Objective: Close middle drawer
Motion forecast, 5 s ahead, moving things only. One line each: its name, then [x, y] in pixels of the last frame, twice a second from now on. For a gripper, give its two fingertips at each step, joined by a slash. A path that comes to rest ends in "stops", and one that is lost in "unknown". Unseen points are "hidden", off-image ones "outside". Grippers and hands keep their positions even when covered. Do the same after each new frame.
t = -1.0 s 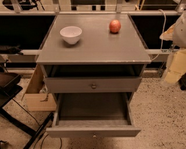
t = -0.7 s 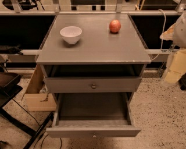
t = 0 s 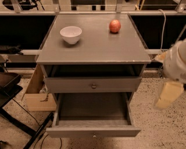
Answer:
grey middle drawer: [94, 116] [94, 116] [94, 116] [94, 116] [94, 116] [94, 116] [94, 116] [94, 116] [94, 115] [94, 112] [94, 109]
robot gripper: [155, 58]/[156, 108] [151, 76]/[152, 122] [148, 94]/[147, 136] [144, 108]/[142, 146] [140, 115]/[137, 147] [130, 137]/[131, 148] [124, 146]/[124, 148] [120, 143]/[120, 145] [117, 138]/[117, 140] [115, 132]/[115, 133] [113, 125]/[113, 127]

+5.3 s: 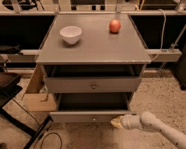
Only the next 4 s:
grey middle drawer: [94, 107] [94, 104] [94, 101] [94, 99] stops
robot gripper: [111, 121]/[111, 123] [111, 115]/[112, 116] [112, 108]/[112, 109] [112, 107]/[113, 109] [112, 107]/[112, 109] [114, 104]/[110, 117] [115, 105]/[111, 117] [115, 113]/[114, 117] [119, 126]/[119, 128]

